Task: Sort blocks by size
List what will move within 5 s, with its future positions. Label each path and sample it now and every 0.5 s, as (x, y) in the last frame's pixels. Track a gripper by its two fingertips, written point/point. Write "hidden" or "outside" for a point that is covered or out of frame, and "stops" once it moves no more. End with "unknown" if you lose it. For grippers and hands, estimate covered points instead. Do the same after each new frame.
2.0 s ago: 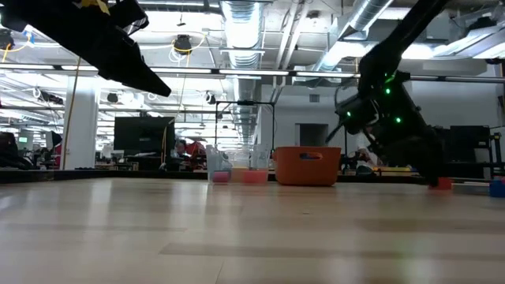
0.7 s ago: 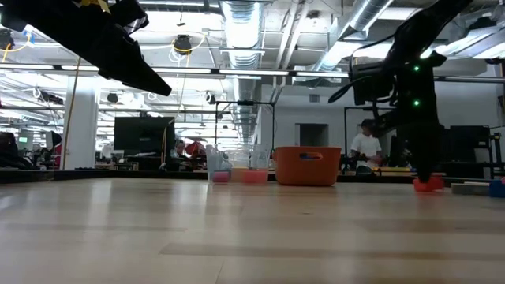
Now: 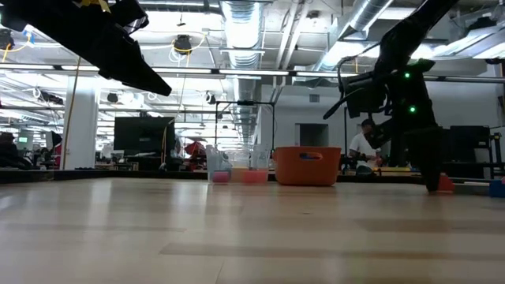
small red block: (440, 183) (321, 123) (240, 121) (222, 170) stops
blue block: (499, 189) (499, 189) (499, 189) (499, 189) (499, 189) (495, 189) (491, 189) (477, 188) (423, 186) (391, 185) (373, 178)
robot's right gripper: (436, 191)/(435, 188) (315, 124)/(319, 128) (230, 114)/(238, 118) (314, 114)/(318, 119) (493, 142)/(489, 139) outside outside (489, 187)/(483, 185) (408, 160)/(404, 158) (397, 165)/(376, 162) (420, 177)/(386, 178)

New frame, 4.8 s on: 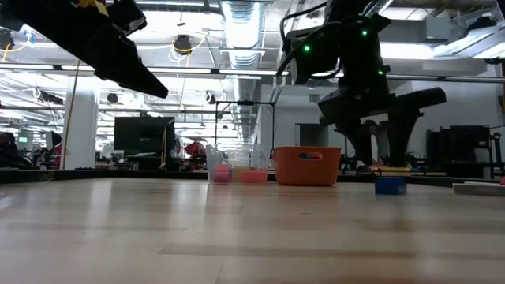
blue block: (391, 185) (346, 168) (302, 150) (265, 125) (301, 150) (309, 155) (309, 155) (309, 155) (309, 155) (309, 155) (301, 152)
flat beige block: (479, 189) (479, 189) (479, 189) (479, 189) (479, 189) (479, 189) (479, 189) (478, 189) (477, 189) (379, 143) (338, 137)
robot's right gripper: (402, 165)/(372, 165) (424, 193)/(392, 190) (341, 171)/(328, 167) (256, 127)/(257, 123) (303, 148)/(311, 145) (367, 129)/(372, 126) (473, 165)/(467, 162) (486, 190)/(481, 186) (468, 195)/(466, 193) (376, 143)/(378, 142) (306, 141)/(311, 140)

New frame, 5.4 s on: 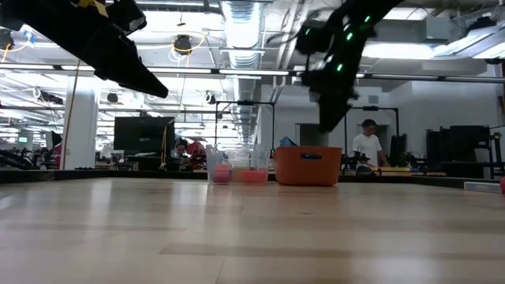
large red block: (503, 184) (503, 184) (503, 184) (503, 184) (503, 184) (503, 184) (503, 184) (496, 186) (428, 183) (391, 181) (402, 181)
robot's left gripper: (167, 94)/(167, 93) (167, 95)/(167, 93) (167, 95)/(166, 93) (162, 100)/(162, 99) (158, 103)/(158, 100) (160, 98)/(160, 95) (166, 90)/(164, 88) stops
robot's right gripper: (322, 135)/(328, 134) (445, 135)/(449, 132) (498, 158)/(494, 150) (487, 169)/(487, 162) (503, 154)/outside outside outside (499, 183)/(486, 179) (417, 158)/(401, 154) (374, 177)/(357, 172) (391, 173)/(398, 167)

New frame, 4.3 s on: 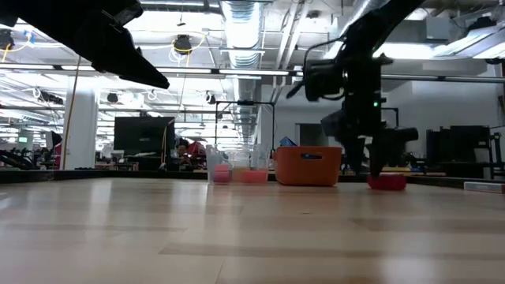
large red block: (387, 181) (397, 181) (408, 181) (388, 172) (360, 159) (332, 147) hidden hidden hidden hidden hidden
long printed wooden block: (484, 187) (484, 187) (484, 187) (484, 187) (484, 187) (484, 187) (484, 187) (484, 187) (486, 187) (487, 187) (471, 190)
robot's right gripper: (377, 178)/(358, 172) (359, 165)/(363, 161) (405, 186)/(415, 179) (401, 191)/(409, 187) (371, 160)/(377, 159) (305, 137)/(312, 137) (335, 127)/(345, 127) (449, 148)/(453, 140) (492, 167)/(487, 161) outside/(503, 183) (499, 191)/(491, 187)

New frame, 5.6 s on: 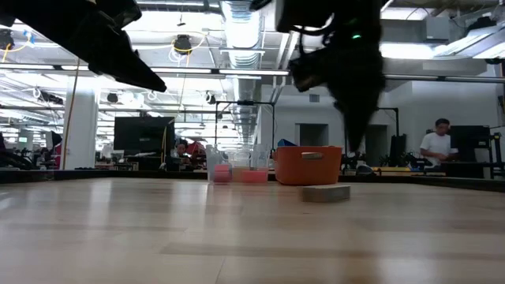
long printed wooden block: (326, 193) (321, 193) (347, 192) (352, 189) (302, 112) hidden hidden hidden hidden hidden hidden
robot's left gripper: (166, 88)/(163, 85) (163, 91)/(161, 90) (162, 94)/(159, 92) (162, 94)/(159, 92) (164, 90)/(162, 87) (163, 86)/(163, 86) (157, 64)/(154, 62) (165, 75)/(168, 74) (138, 87)/(140, 82) (135, 77)/(130, 67) (135, 81)/(129, 76)
robot's right gripper: (360, 152)/(359, 152) (311, 155)/(299, 154) (332, 202)/(315, 196) (328, 196)/(319, 192) (283, 112)/(284, 109) (291, 133)/(297, 130) (324, 87)/(330, 88) (363, 55)/(366, 62) (389, 54)/(389, 65) (392, 56)/(389, 65) (391, 77)/(388, 87)

